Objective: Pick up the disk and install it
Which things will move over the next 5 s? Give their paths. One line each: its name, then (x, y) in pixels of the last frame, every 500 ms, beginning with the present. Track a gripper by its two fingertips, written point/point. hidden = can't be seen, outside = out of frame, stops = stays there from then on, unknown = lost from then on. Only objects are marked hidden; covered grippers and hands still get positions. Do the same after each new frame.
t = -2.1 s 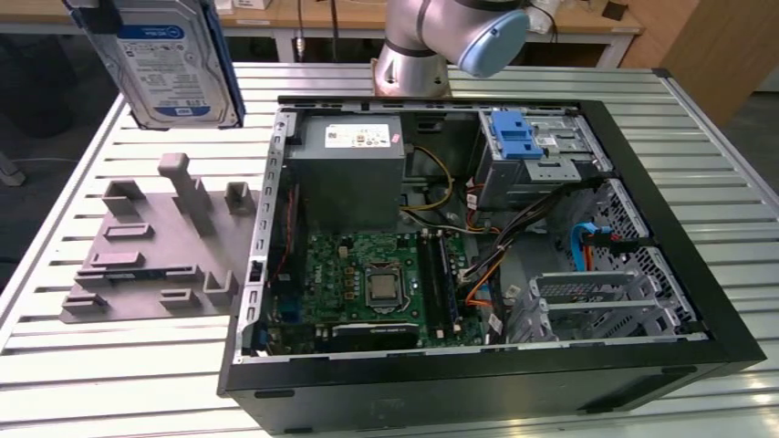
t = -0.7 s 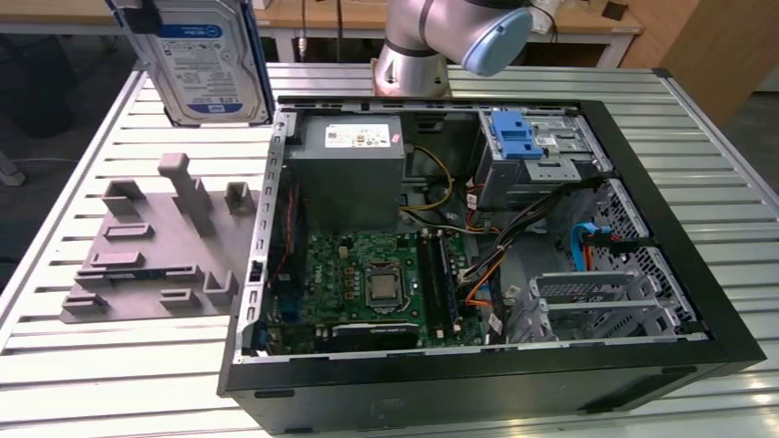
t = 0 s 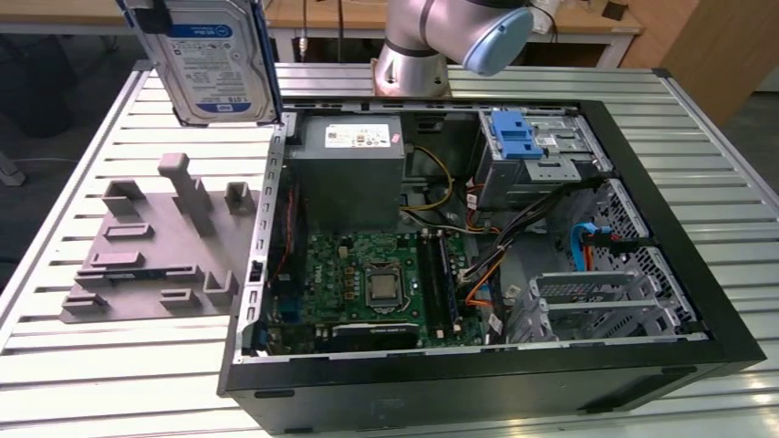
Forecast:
hard disk in blue caddy: (212, 56) (212, 56) (217, 57) (225, 60) (227, 60) (229, 60) (230, 61) (231, 64) stops
gripper: (172, 14)/(165, 31) (172, 14)/(165, 31) (171, 15)/(164, 32) (186, 19)/(180, 35) (187, 19)/(181, 35) (189, 19)/(183, 35) (192, 19)/(185, 35) (194, 19)/(187, 36) (192, 28)/(186, 45) stops

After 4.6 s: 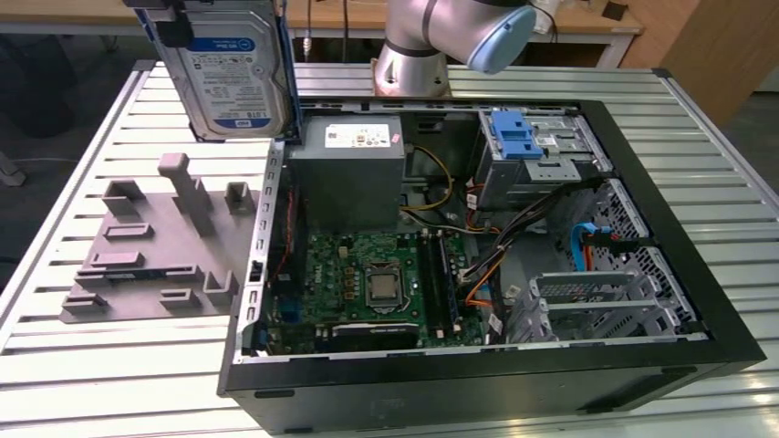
hard disk in blue caddy: (231, 69) (233, 69) (235, 69) (237, 69) (240, 69) (242, 69) (244, 69) (246, 69) (248, 69) stops
gripper: (193, 28)/(186, 45) (193, 28)/(187, 45) (197, 28)/(190, 45) (200, 28)/(193, 45) (203, 28)/(197, 45) (205, 28)/(199, 45) (207, 28)/(201, 45) (209, 28)/(204, 45) (212, 28)/(206, 45) (217, 28)/(212, 45) (220, 29)/(215, 45)

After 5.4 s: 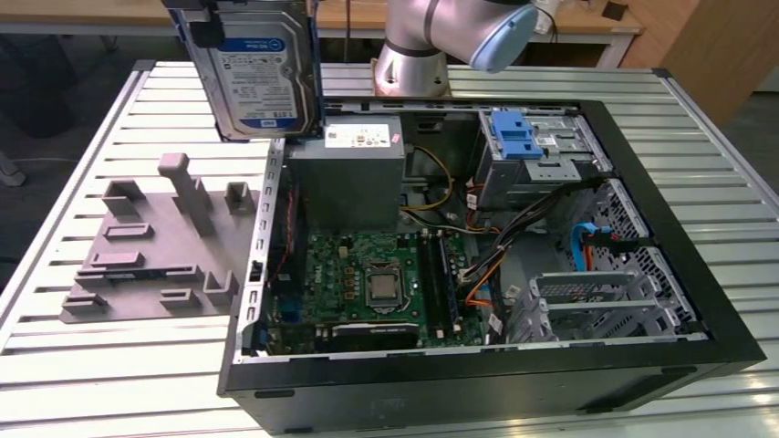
hard disk in blue caddy: (257, 69) (261, 69) (265, 69) (270, 69) (275, 69) (280, 69) (291, 69) (305, 69) (319, 69) (324, 69) (330, 69)
gripper: (222, 29)/(217, 45) (225, 29)/(220, 45) (228, 29)/(223, 45) (233, 29)/(229, 46) (238, 29)/(234, 46) (246, 29)/(242, 46) (252, 29)/(248, 46) (275, 30)/(273, 46) (287, 30)/(285, 46) (293, 30)/(291, 46) (299, 30)/(297, 47)

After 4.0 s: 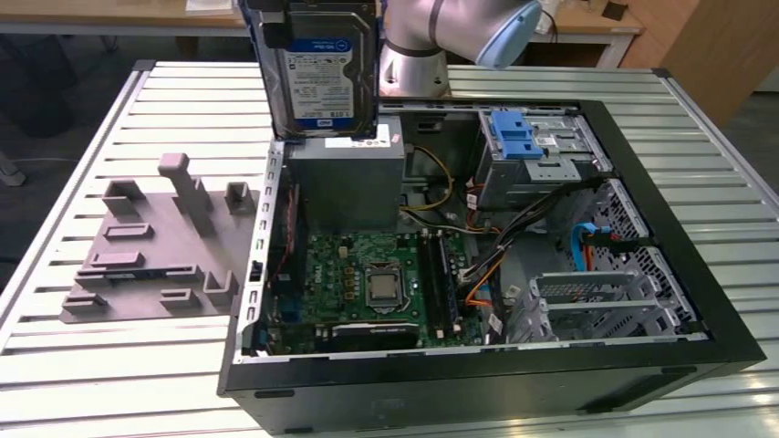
hard disk in blue caddy: (319, 69) (324, 69) (330, 69) (335, 69) (341, 69) (341, 69) (341, 69) (341, 69) (342, 71) (345, 72) (351, 73)
gripper: (287, 30)/(285, 46) (293, 30)/(291, 46) (299, 30)/(297, 47) (305, 30)/(303, 47) (310, 30)/(310, 47) (310, 30)/(309, 47) (310, 30)/(309, 47) (310, 31)/(308, 47) (310, 32)/(308, 48) (314, 33)/(313, 50) (321, 33)/(319, 50)

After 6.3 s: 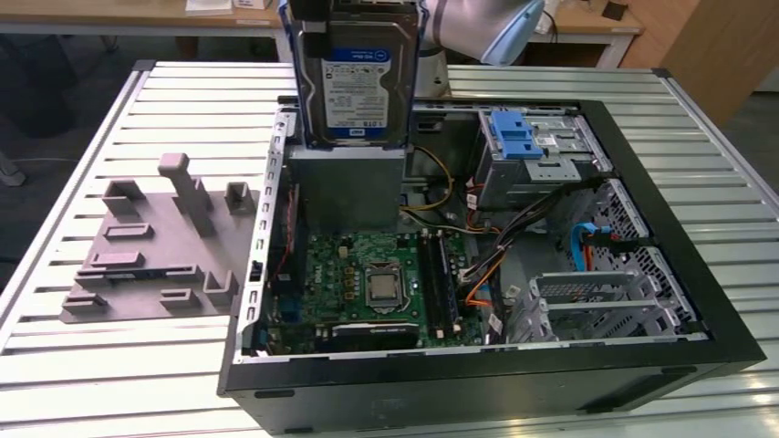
hard disk in blue caddy: (355, 78) (359, 79) (364, 80) (369, 80) (374, 81) (377, 84) (379, 87) (382, 90) (384, 93) (387, 97) (391, 100)
gripper: (324, 38)/(323, 55) (326, 40)/(325, 57) (331, 41)/(330, 58) (338, 41)/(337, 58) (343, 42)/(343, 59) (346, 44)/(345, 62) (348, 47)/(348, 65) (350, 50)/(350, 68) (352, 53)/(352, 71) (354, 57)/(354, 76) (357, 60)/(357, 79)

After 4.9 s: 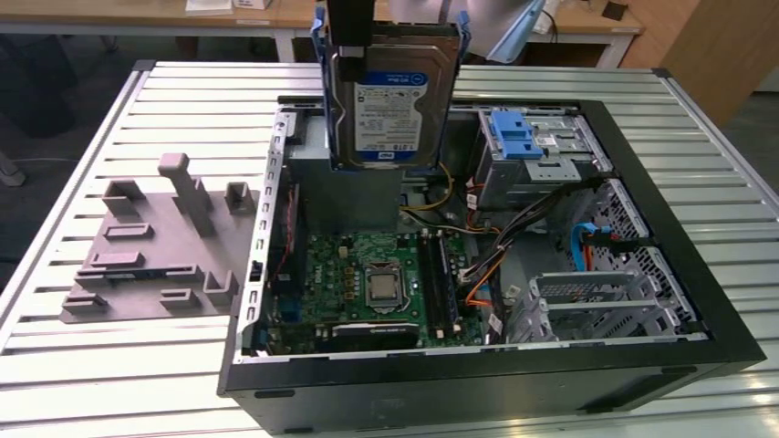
hard disk in blue caddy: (389, 100) (395, 101) (400, 102) (404, 104) (405, 104) (407, 105) (407, 109) (409, 114) (411, 118) (422, 120) (439, 120)
gripper: (356, 59)/(356, 78) (362, 61)/(362, 81) (371, 62)/(372, 82) (373, 62)/(374, 82) (373, 62)/(374, 82) (374, 64)/(375, 84) (374, 68)/(375, 88) (375, 72)/(376, 93) (376, 77)/(376, 99) (385, 78)/(386, 99) (407, 79)/(409, 99)

